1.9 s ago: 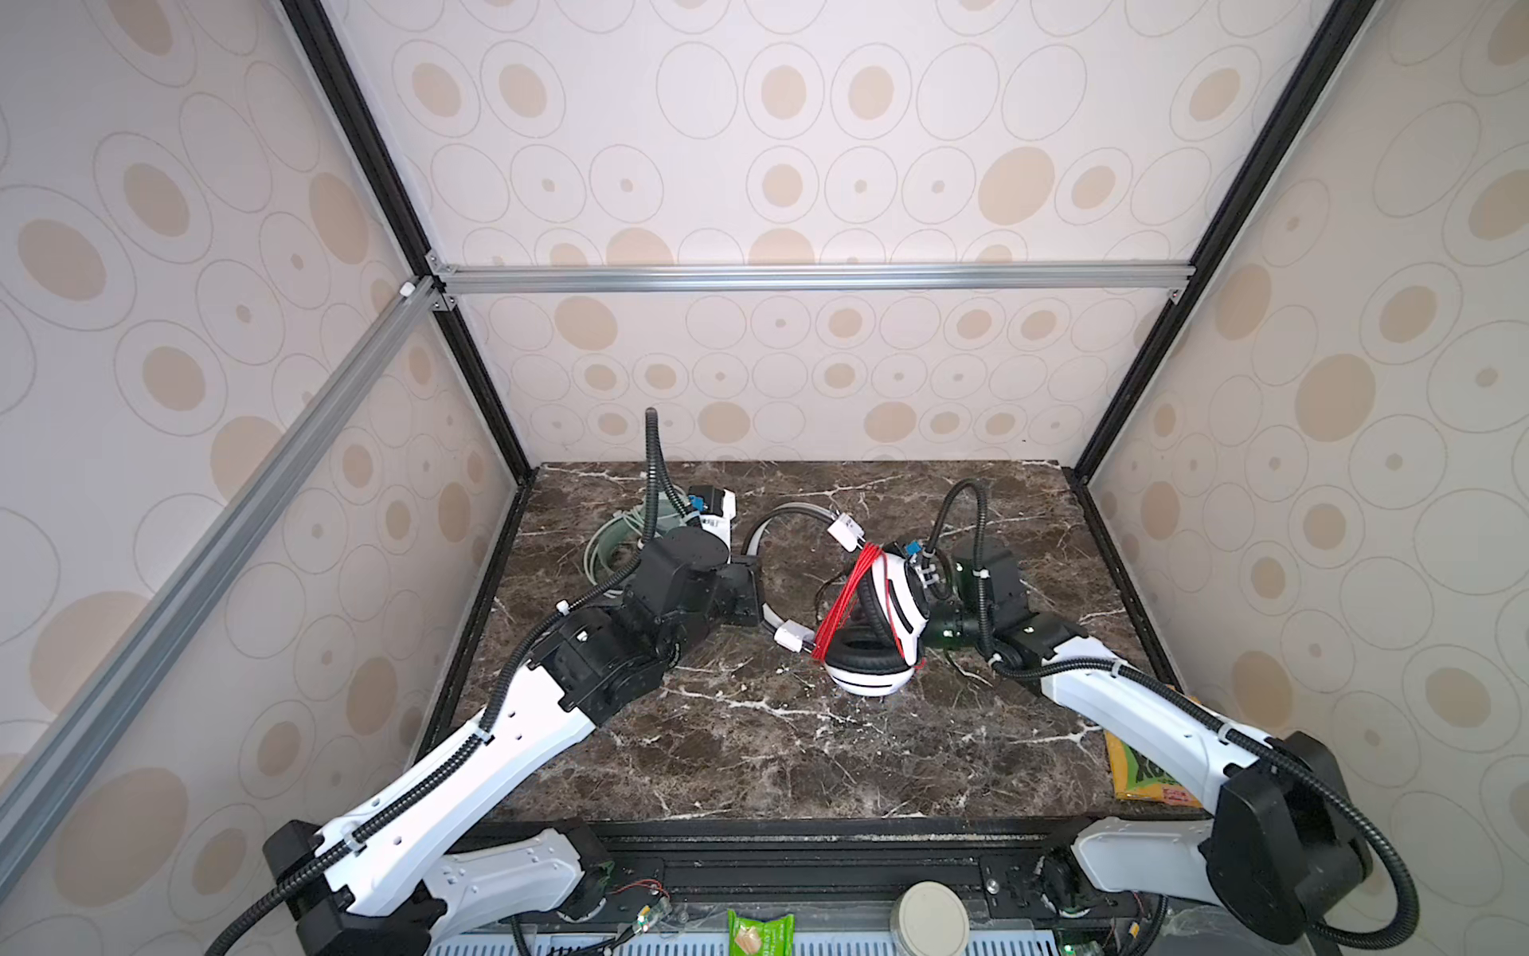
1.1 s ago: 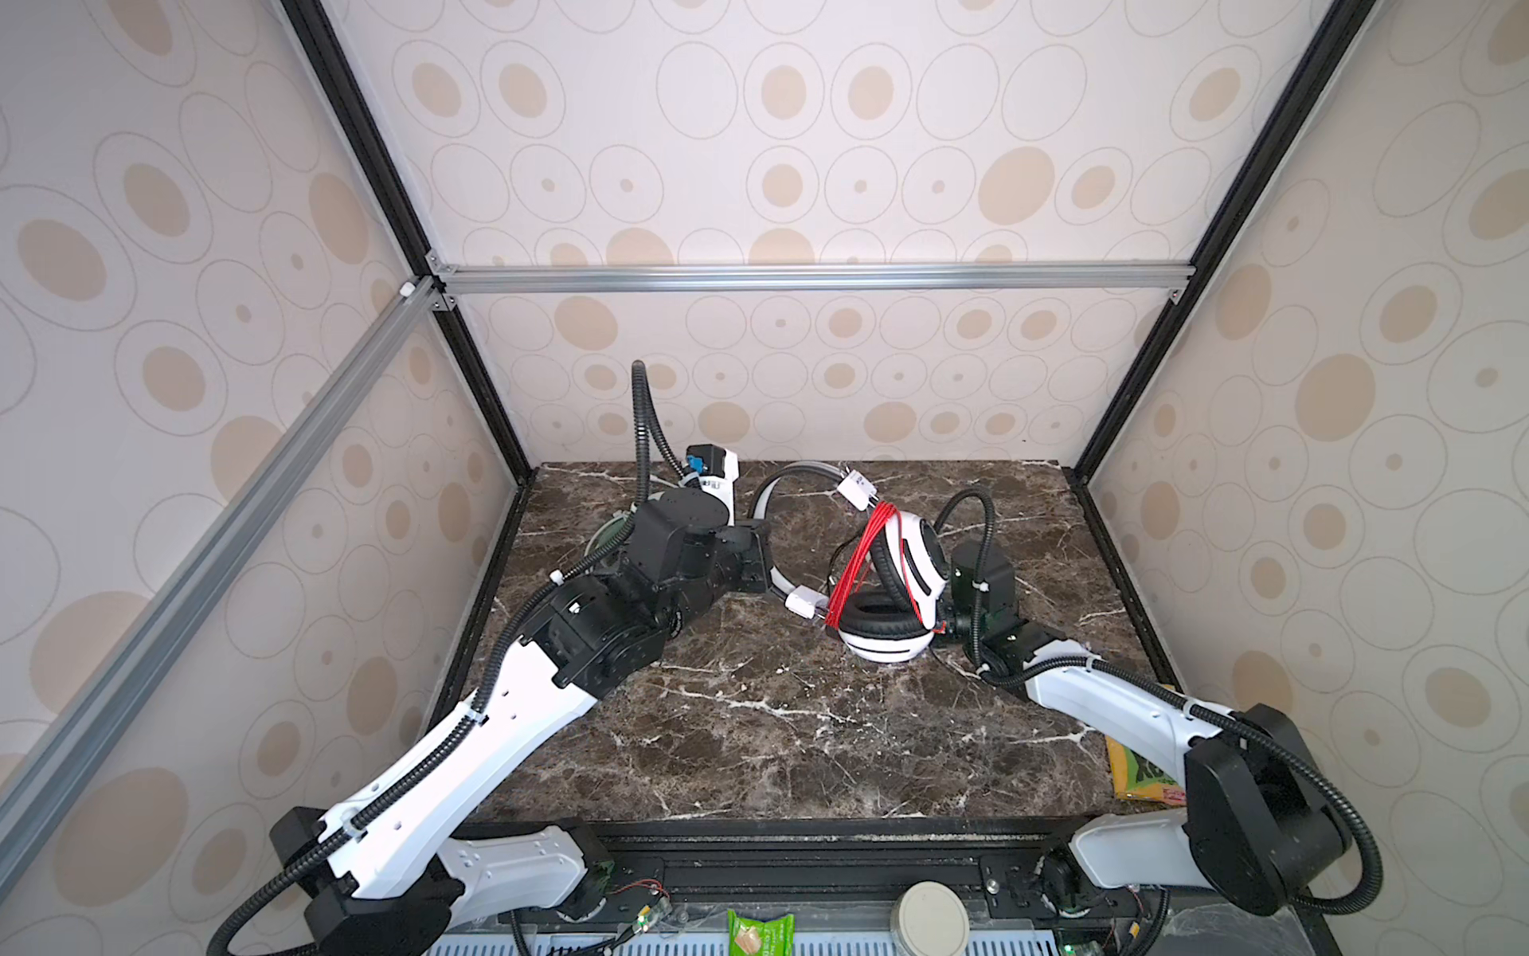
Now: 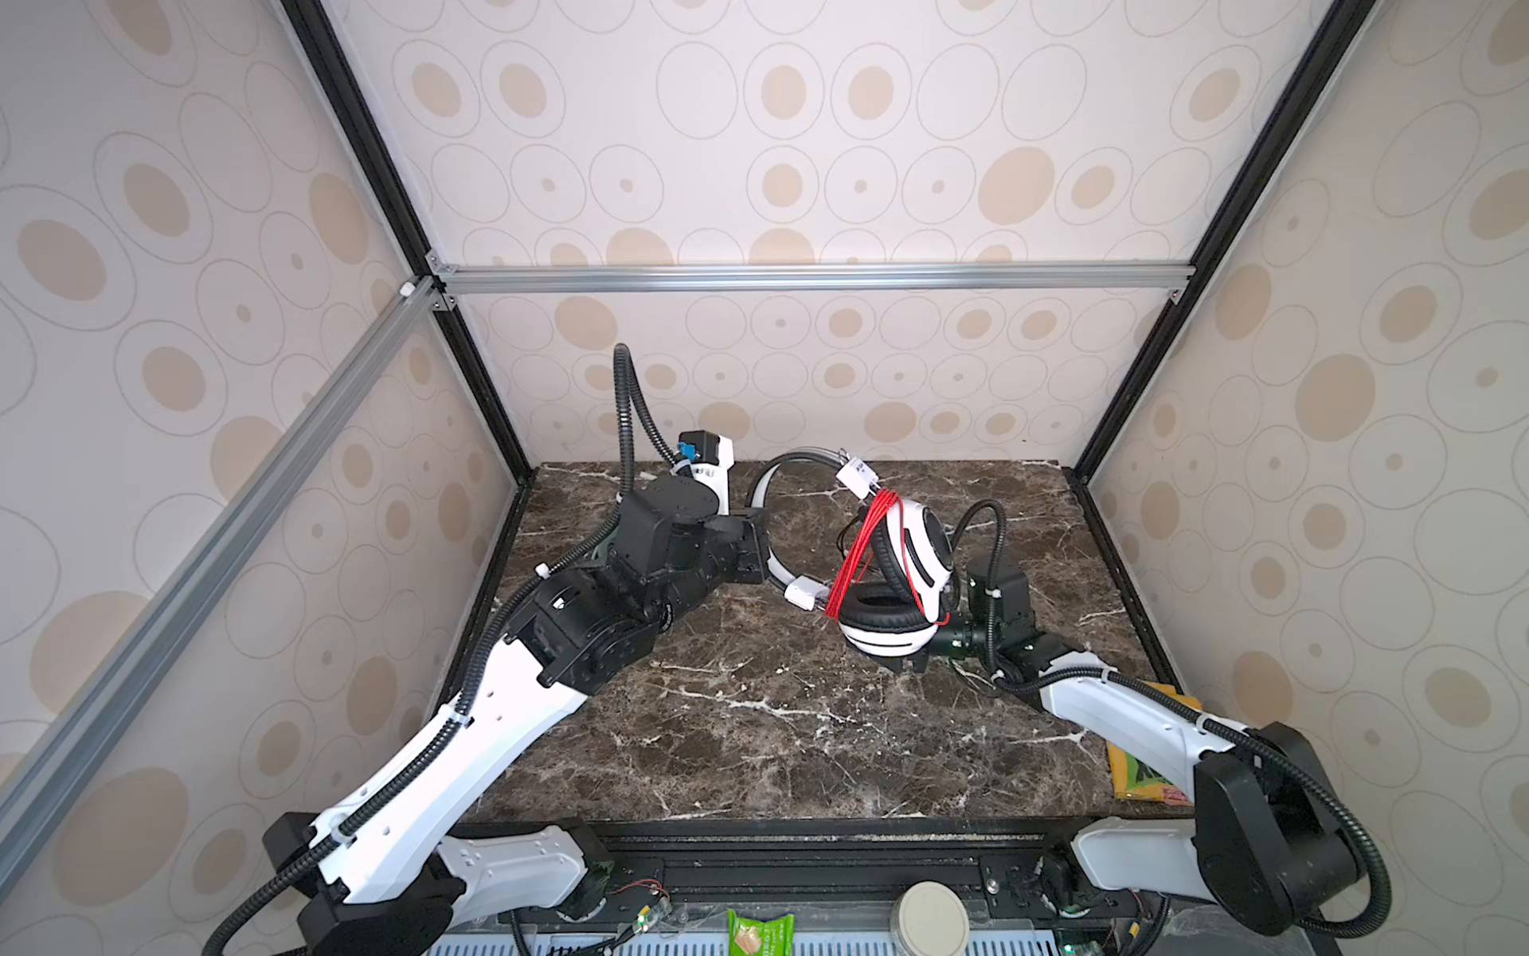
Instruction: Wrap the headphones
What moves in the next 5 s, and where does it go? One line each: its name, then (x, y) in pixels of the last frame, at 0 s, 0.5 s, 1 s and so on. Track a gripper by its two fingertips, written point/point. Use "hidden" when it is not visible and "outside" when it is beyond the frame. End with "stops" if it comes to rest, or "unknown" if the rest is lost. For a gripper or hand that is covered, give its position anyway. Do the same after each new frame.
white and black headphones with red cable: (858, 557) (860, 557) (863, 557) (863, 557) (860, 549) (852, 530) (831, 532) (826, 559) (832, 588) (841, 601) (851, 606)
robot's left gripper: (765, 515)/(766, 514) (767, 517)/(768, 517) (768, 517)/(769, 517) (768, 518)/(769, 517) (761, 514)/(763, 514) (756, 529)/(757, 529) (737, 557)/(738, 556) (734, 571)/(734, 570) (754, 603)/(755, 602) (773, 612)/(774, 611) (786, 615)/(787, 615)
robot's right gripper: (848, 639)/(858, 620) (850, 628)/(860, 607) (853, 625)/(861, 603) (856, 620)/(862, 604) (852, 627)/(852, 625) (852, 655)/(853, 653) (859, 643)/(861, 641) (852, 643)/(854, 641) (859, 656)/(861, 654) stops

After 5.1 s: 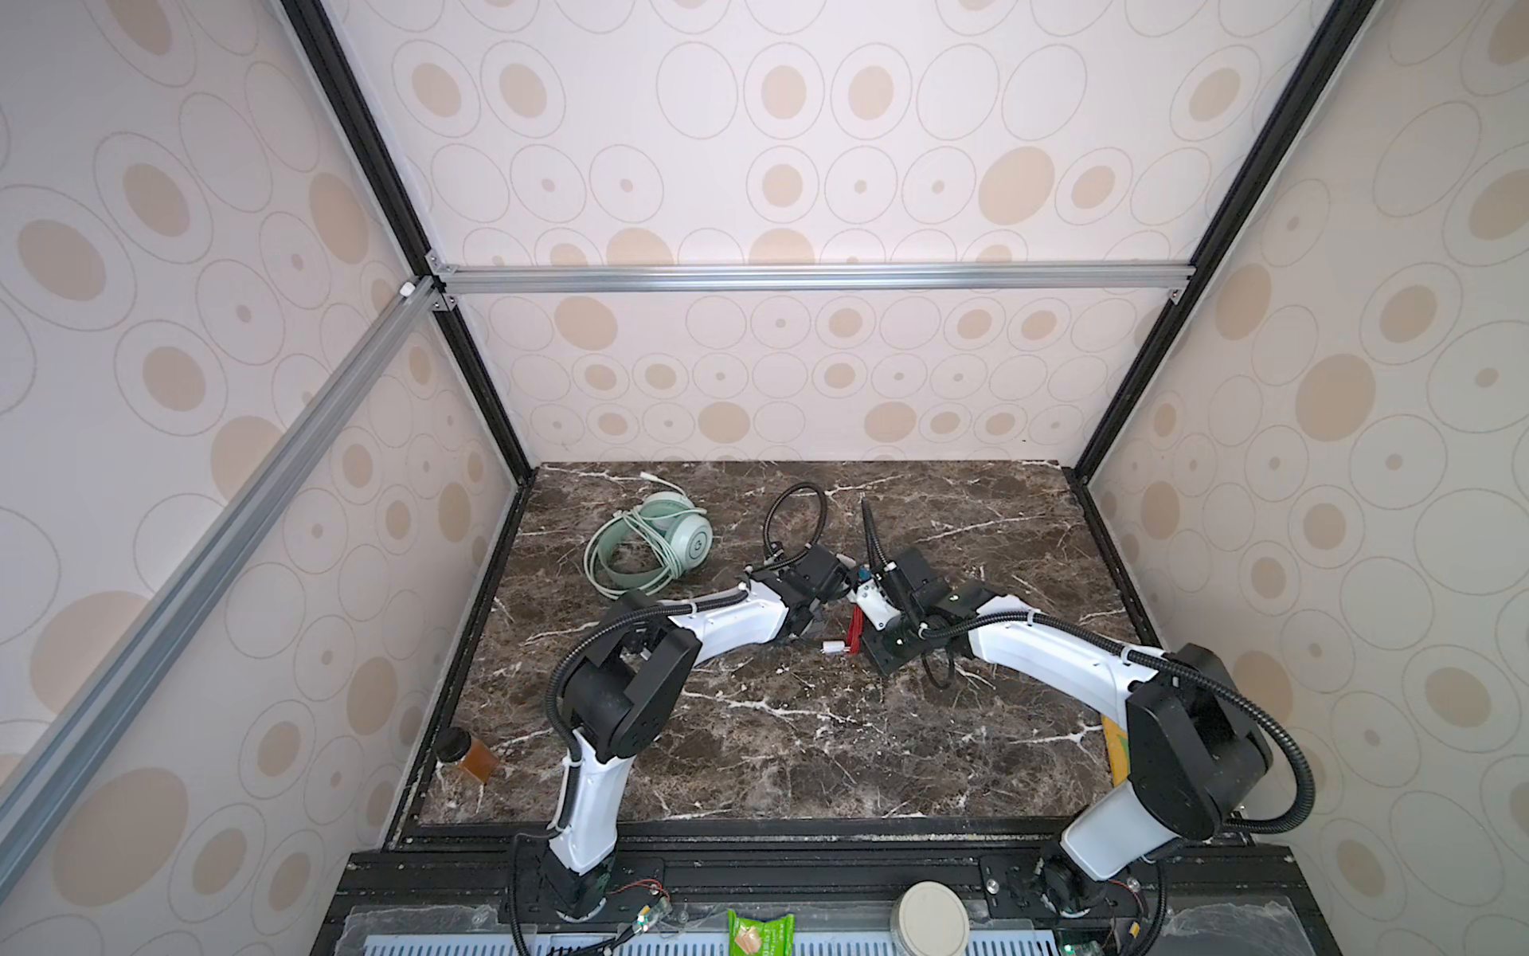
robot's left gripper: (789, 616)/(789, 616) (782, 621)/(797, 617) (757, 606)/(810, 594) (708, 589)/(765, 571) (622, 621)/(677, 602) (599, 628)/(660, 607) (580, 627)/(643, 600) (566, 636)/(627, 617) (525, 652)/(584, 623) (549, 611)/(611, 591) (569, 625)/(630, 616)
robot's right gripper: (868, 648)/(870, 647) (870, 639)/(872, 638) (867, 641)/(876, 635) (884, 619)/(902, 608) (977, 595)/(1033, 592) (988, 617)/(1055, 621) (981, 613)/(1041, 615) (982, 602)/(1042, 606) stops

